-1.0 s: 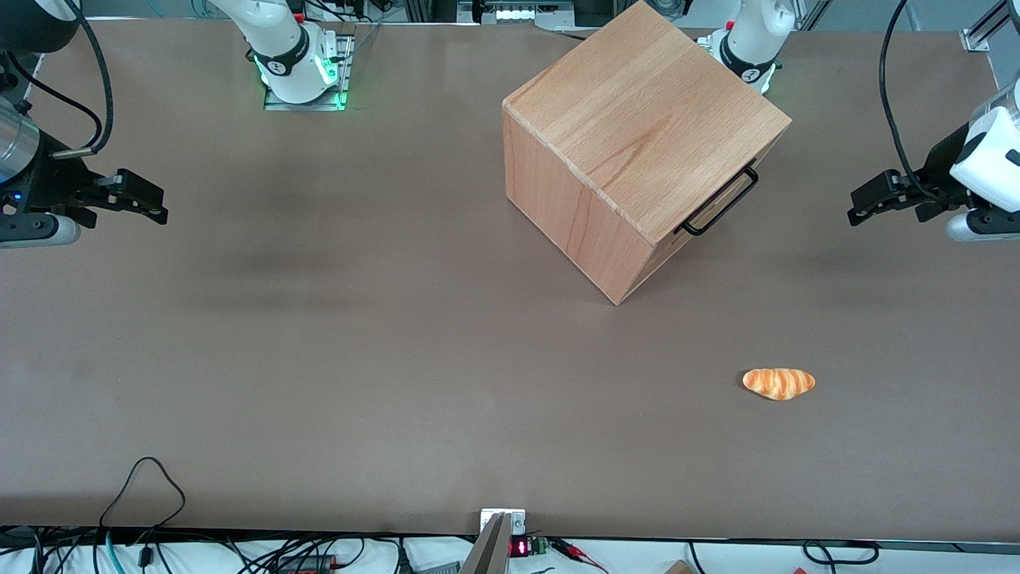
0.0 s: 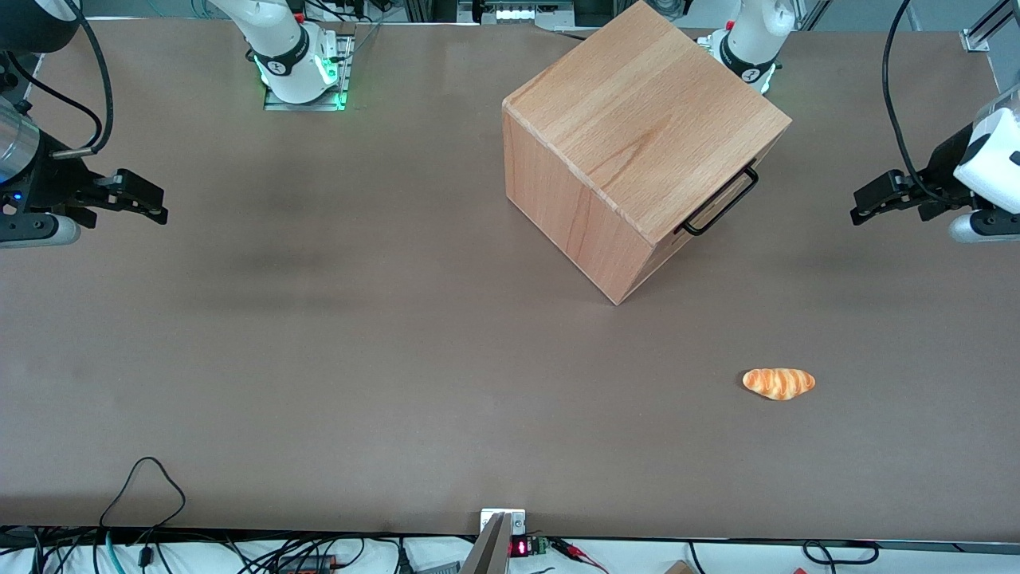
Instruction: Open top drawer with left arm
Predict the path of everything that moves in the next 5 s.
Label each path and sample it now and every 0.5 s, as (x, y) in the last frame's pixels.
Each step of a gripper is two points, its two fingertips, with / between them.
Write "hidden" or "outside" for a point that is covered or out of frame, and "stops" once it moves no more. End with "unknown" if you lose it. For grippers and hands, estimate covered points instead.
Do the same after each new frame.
wooden top drawer with black handle: (644, 150) (644, 150) (644, 150) (644, 150) (644, 150) (644, 150) (644, 150) (644, 150) (644, 150) (677, 180) (720, 217)
gripper: (857, 217)/(919, 214) (850, 219)/(912, 218) (807, 214)/(859, 229) (765, 203)/(806, 229) (743, 199)/(778, 231) (734, 196)/(766, 229) (726, 197)/(758, 231) (724, 202)/(755, 236) (719, 208)/(750, 241) (748, 239)/(784, 270) (795, 282)/(842, 309)

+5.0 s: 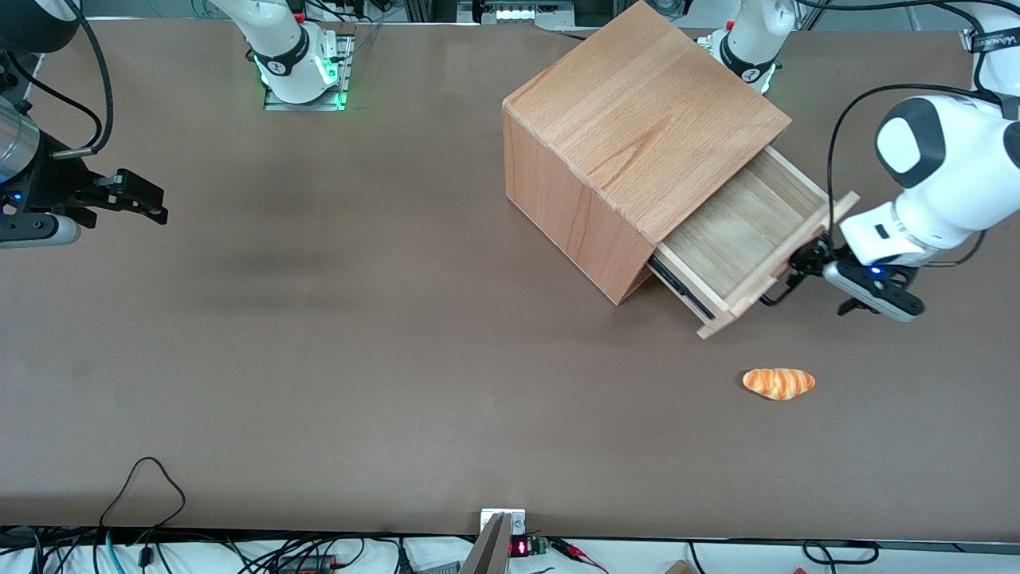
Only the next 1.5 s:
wooden top drawer with black handle: (720, 217) (744, 236) stops
gripper: (795, 282)/(842, 309) (820, 298)/(870, 322) (828, 294)/(879, 321) (866, 271)/(925, 295)

